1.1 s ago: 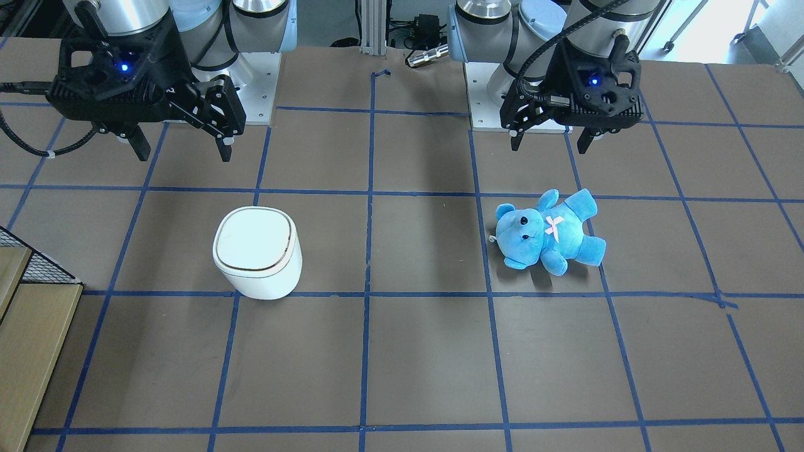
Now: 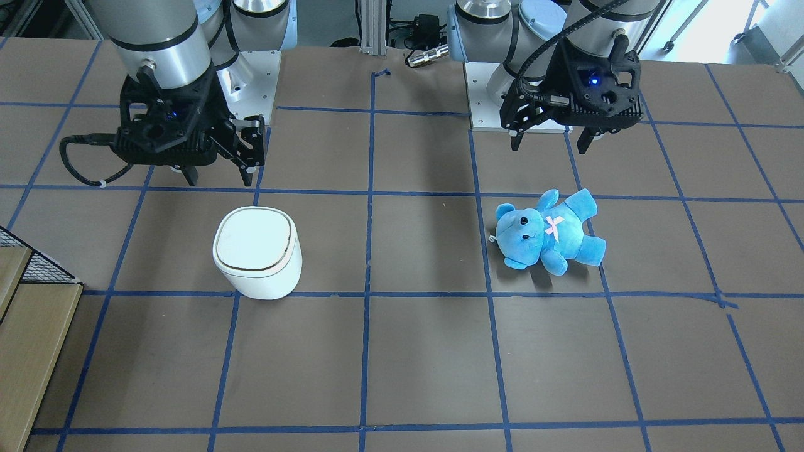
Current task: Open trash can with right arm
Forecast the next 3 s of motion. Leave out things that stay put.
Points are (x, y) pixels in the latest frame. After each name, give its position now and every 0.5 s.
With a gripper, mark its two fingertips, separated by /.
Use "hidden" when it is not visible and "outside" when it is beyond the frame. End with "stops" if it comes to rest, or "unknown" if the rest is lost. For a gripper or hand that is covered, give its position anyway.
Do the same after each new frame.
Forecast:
left gripper: (192, 185)/(247, 186) (215, 210)/(247, 211) (239, 236)/(247, 236) (237, 233)/(246, 233) (219, 212)/(245, 212) (188, 177)/(244, 177) (166, 153)/(244, 153)

